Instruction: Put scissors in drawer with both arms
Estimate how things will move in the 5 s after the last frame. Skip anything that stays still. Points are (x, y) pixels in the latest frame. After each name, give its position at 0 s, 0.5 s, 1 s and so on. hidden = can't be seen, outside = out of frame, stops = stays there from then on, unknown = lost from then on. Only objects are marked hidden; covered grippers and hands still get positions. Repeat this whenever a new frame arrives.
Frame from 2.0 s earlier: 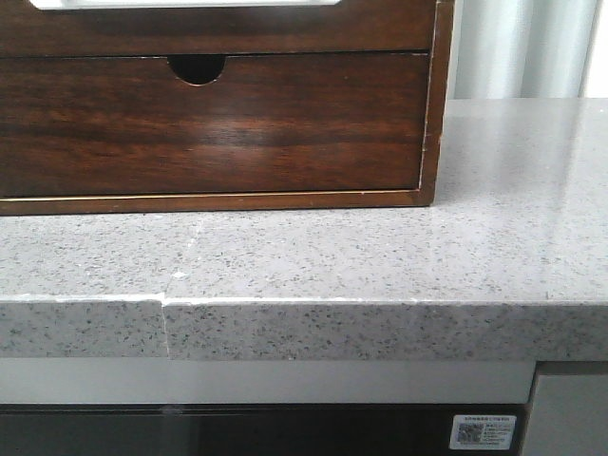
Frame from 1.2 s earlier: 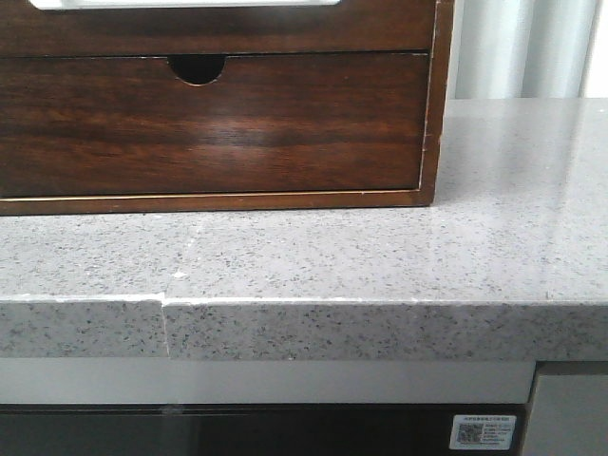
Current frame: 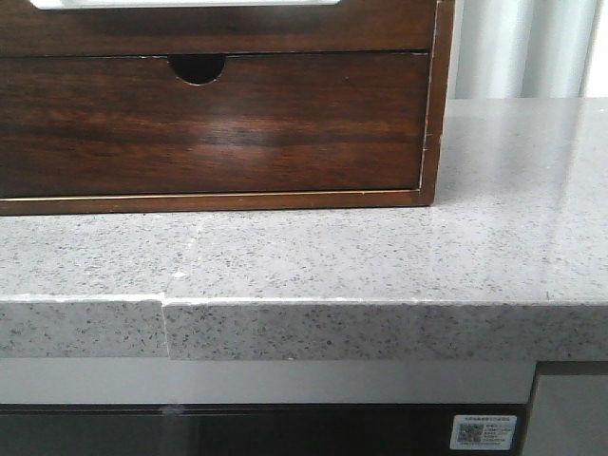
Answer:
dark wooden drawer with white handle: (215, 27) (215, 27) (215, 27) (215, 27) (215, 27) (215, 27) (215, 27) (222, 29) (234, 32) (246, 35) (250, 39)

